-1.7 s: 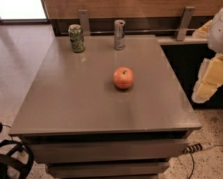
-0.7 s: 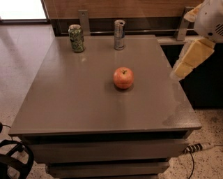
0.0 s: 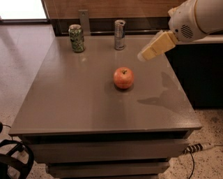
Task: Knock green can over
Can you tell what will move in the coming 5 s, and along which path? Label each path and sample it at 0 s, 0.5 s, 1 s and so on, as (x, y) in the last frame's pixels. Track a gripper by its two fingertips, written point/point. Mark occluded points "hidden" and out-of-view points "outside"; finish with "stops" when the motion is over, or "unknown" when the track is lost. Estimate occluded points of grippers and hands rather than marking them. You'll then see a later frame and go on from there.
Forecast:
robot gripper: (140, 57)/(169, 13) (127, 50)/(157, 10) (114, 43)/(145, 7) (102, 43)/(132, 10) (91, 45)/(120, 13) (85, 46)/(113, 18) (79, 46)/(105, 22) (74, 47)/(99, 26) (69, 48)/(94, 28) (65, 48)/(90, 29) (63, 44)/(82, 30)

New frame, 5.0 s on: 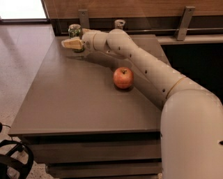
green can: (77, 38) (74, 39) (74, 38) (77, 36) (80, 35) (84, 31) (87, 31) (90, 35) (93, 43) (92, 49) (88, 52)
robot gripper: (63, 44)/(82, 30) (66, 41)/(76, 32) (68, 39)/(75, 32) (71, 38)/(78, 30) (74, 36)/(80, 28) (78, 34)/(84, 26) (81, 35)/(86, 27) (84, 39)/(89, 30) (88, 48)/(92, 38) (86, 54)/(91, 44) (83, 57)/(88, 48)

